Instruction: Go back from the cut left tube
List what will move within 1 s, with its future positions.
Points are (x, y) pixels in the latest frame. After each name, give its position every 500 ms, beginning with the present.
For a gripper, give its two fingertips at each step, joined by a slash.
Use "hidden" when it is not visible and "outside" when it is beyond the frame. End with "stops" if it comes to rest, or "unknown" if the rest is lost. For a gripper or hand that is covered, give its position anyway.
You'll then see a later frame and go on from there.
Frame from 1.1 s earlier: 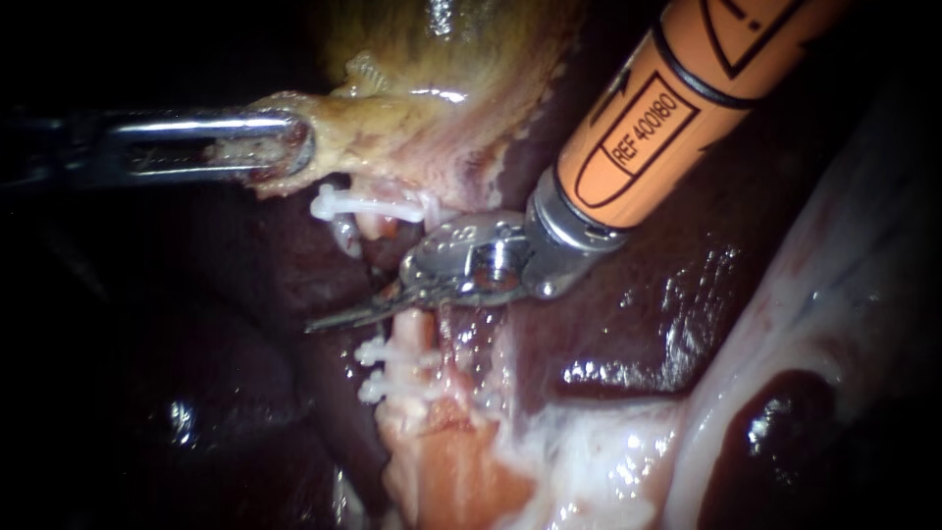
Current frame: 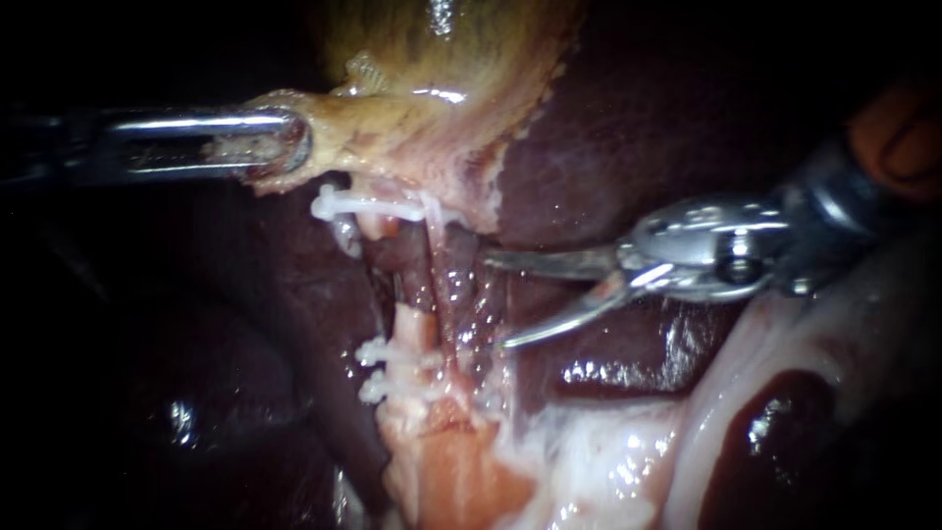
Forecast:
left gripper: (309, 138)/(303, 153) (315, 136)/(309, 151) (357, 154)/(349, 170)
right gripper: (486, 258)/(500, 344) (600, 243)/(605, 331) (620, 238)/(623, 327)

